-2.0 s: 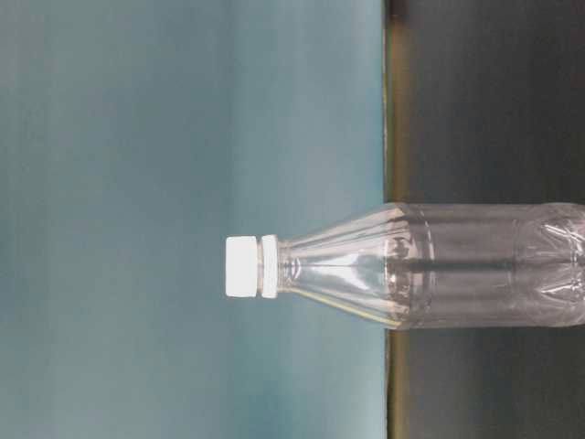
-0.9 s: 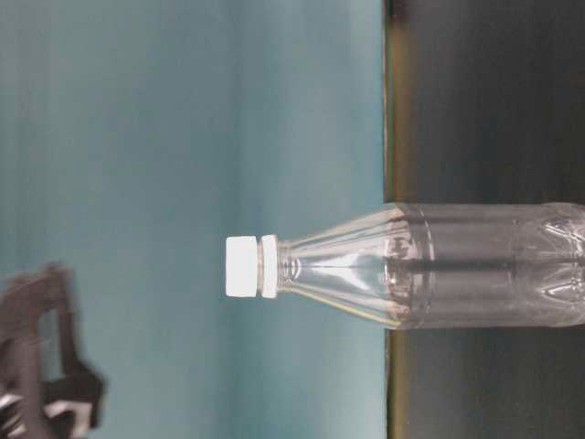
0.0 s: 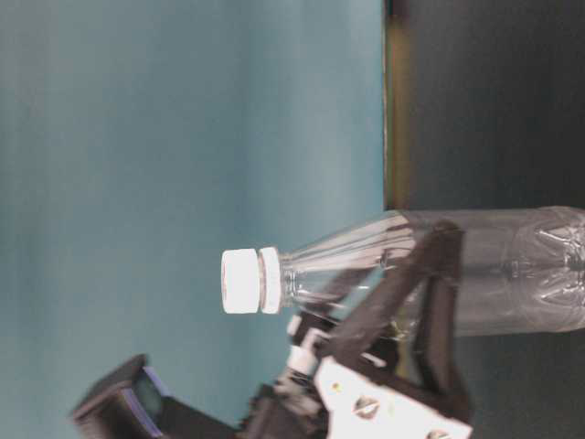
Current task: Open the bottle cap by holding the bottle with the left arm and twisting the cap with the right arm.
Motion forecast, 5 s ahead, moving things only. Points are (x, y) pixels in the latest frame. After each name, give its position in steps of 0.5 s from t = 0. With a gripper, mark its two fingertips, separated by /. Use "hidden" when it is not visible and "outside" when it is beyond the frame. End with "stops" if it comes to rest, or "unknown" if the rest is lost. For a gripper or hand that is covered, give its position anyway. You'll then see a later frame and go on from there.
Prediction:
white bottle cap: (240, 281) (241, 274) (241, 275) (241, 273) (240, 270) (240, 270) (240, 270) (240, 266) stops
left gripper: outside outside outside outside (142, 127)/(90, 172) (191, 218)/(156, 309) (243, 223)/(221, 312) (265, 240)/(252, 294) (259, 252)/(253, 277) (254, 263)/(255, 263) (249, 273)/(256, 256)
right gripper: (451, 224)/(367, 267) (539, 228)/(460, 266) (549, 228)/(494, 245) (551, 228)/(496, 246) stops

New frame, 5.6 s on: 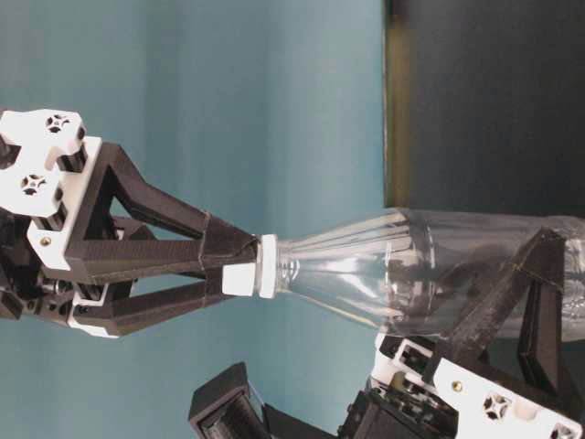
white bottle cap: (239, 265) (239, 271) (239, 272) (240, 273) (240, 274) (240, 274) (240, 273) (240, 280) stops
left gripper: (243, 285)/(259, 248) (249, 294)/(258, 242) (131, 259)/(88, 279) (158, 206)/(124, 295) (236, 227)/(222, 311) (263, 244)/(257, 290) (260, 255)/(258, 276) (250, 281)/(261, 265) (246, 294)/(265, 257) (246, 294)/(266, 256) (244, 286)/(277, 234)

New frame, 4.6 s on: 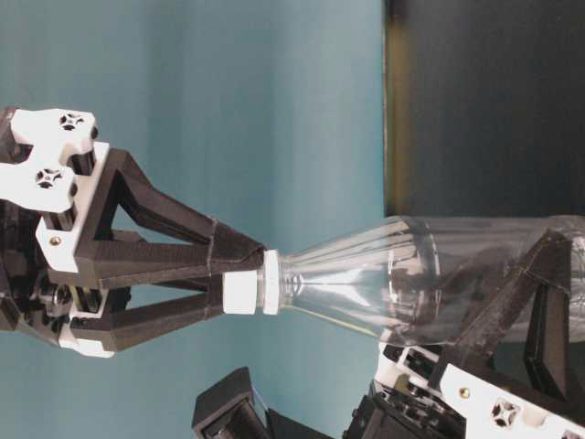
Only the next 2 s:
white bottle cap: (239, 283) (240, 281) (240, 280) (240, 278) (239, 267)
left gripper: (246, 294)/(266, 256) (244, 284)/(279, 230) (218, 247)/(246, 188) (164, 167)/(157, 123) (164, 103)/(154, 65)

